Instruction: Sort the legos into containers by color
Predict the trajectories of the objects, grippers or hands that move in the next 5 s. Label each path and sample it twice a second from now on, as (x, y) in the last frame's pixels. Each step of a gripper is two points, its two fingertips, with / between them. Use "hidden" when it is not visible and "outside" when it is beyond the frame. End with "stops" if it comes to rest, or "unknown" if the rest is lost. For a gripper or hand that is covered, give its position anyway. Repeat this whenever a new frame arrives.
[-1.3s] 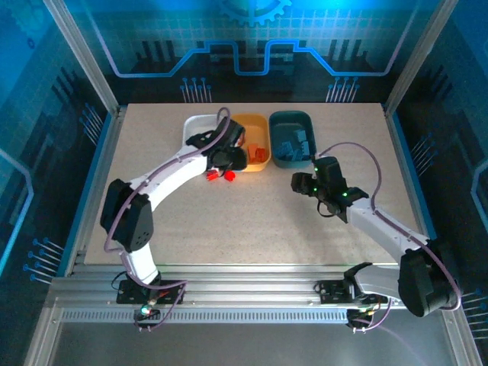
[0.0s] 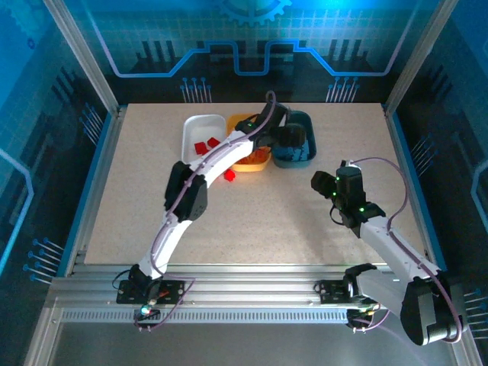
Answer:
red lego brick: (230, 175) hidden hidden hidden hidden hidden hidden hidden hidden (216, 133) (216, 133)
robot's left gripper: (278, 138)/(300, 139) (227, 173)/(248, 170) (221, 182)/(238, 174) (221, 179)/(232, 173) (221, 180)/(228, 177) (222, 184)/(229, 182) (221, 160)/(227, 158) (199, 144)/(219, 137) (202, 180)/(222, 173) (205, 178)/(219, 173) (207, 177)/(217, 174)
robot's right gripper: (318, 176)/(334, 184) (310, 175)/(327, 181) (308, 177)/(325, 183) (307, 177)/(324, 183) (305, 178)/(321, 184) (303, 180)/(319, 185) (303, 180)/(319, 184) stops

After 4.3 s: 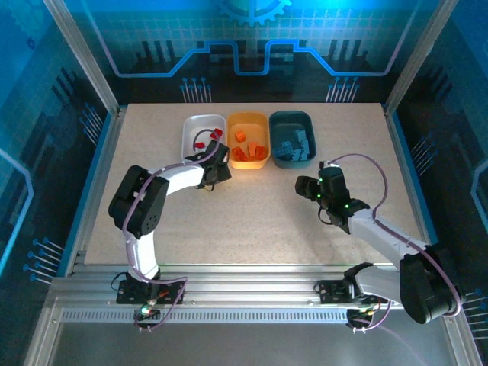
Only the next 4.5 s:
robot's left gripper: (205, 179)/(222, 173) (207, 175)/(216, 172) (216, 181)/(227, 179) (193, 144)/(202, 140) (181, 148)/(206, 140) (154, 171)/(184, 167) (147, 188)/(174, 186) (155, 167)/(181, 166) stops
robot's right gripper: (301, 181)/(318, 185) (300, 181)/(317, 185) (299, 182)/(316, 185) (299, 182)/(316, 186) (299, 179)/(317, 182) (304, 162)/(329, 164) (327, 170)/(357, 169) (315, 178)/(340, 175) (314, 169)/(339, 165) (314, 169)/(339, 165)

